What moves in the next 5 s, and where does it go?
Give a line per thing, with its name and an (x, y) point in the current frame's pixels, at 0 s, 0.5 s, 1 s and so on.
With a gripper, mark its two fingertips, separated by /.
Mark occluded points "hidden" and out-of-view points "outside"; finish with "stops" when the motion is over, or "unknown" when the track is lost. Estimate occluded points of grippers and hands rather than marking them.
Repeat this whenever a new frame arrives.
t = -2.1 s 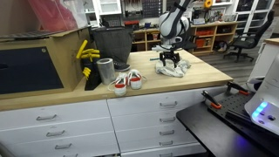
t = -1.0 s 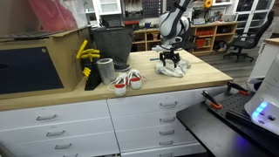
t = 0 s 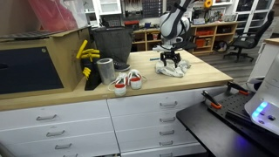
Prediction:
gripper: (176, 67)/(166, 66) (176, 68)/(166, 67) (174, 71)/(164, 69) (171, 70)/(162, 68) (172, 72)/(162, 70) (172, 71)/(162, 70) (173, 71)/(163, 70) (172, 73)/(167, 72) (172, 73)/(166, 73) (169, 74)/(166, 74) (165, 73)/(164, 73)

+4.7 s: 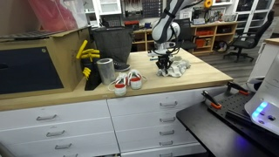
gripper: (166, 73)/(165, 73) (166, 74)/(163, 74) (170, 73)/(161, 73) (176, 70)/(166, 70) (178, 70)/(168, 70) (181, 68)/(170, 69) (183, 66)/(172, 67) (181, 67)/(170, 66) (185, 64)/(174, 63) (187, 67)/(175, 68) (184, 68)/(172, 69)

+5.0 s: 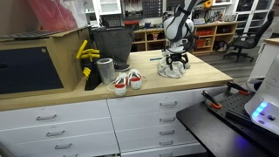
off-white cloth: (174, 68) (174, 68) (174, 68) (174, 68) (174, 66) (177, 66) (183, 67) (186, 67) stops
gripper: (184, 68)/(172, 69) (181, 66)/(169, 67) (182, 66)/(172, 68) (179, 69)/(175, 69) (178, 65)/(178, 65) (187, 62)/(187, 62) (202, 64)/(201, 64) (205, 62)/(203, 64) (199, 64)/(191, 68) (191, 64)/(179, 68) (191, 70)/(184, 72)

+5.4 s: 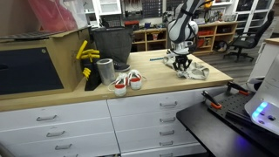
off-white cloth: (187, 68) (184, 71) (175, 72) (174, 73) (173, 73) (173, 72) (169, 74) stops
gripper: (185, 74)/(183, 74) (173, 76)/(172, 76) (162, 78)/(160, 78) (164, 77)/(157, 75) (170, 72)/(165, 70) (164, 72)/(163, 72) (158, 76)/(156, 75) (158, 76)/(151, 74) (161, 70)/(151, 66) (169, 61)/(160, 59) (174, 63)/(169, 62)

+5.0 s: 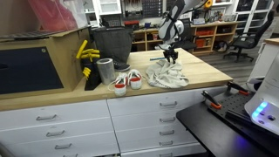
gripper: (174, 63)/(169, 62) (172, 63)/(172, 63) (176, 62)/(176, 62) (180, 60)/(180, 60) (181, 58)/(178, 58) (178, 51)/(172, 49) (176, 51)/(170, 51) (174, 56)/(173, 56) (172, 60)/(171, 60) (169, 63)/(169, 63) (168, 62)/(168, 62)

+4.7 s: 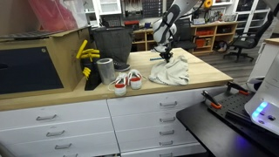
gripper: (168, 63)/(168, 63) (166, 62)/(166, 62) (162, 63)/(162, 63) (162, 63)/(162, 63) (158, 62)/(158, 62) (150, 62)/(150, 62) (154, 54)/(150, 53) (167, 44)/(157, 46) (181, 58)/(170, 62) (188, 69)/(176, 75) (194, 73)/(183, 79)

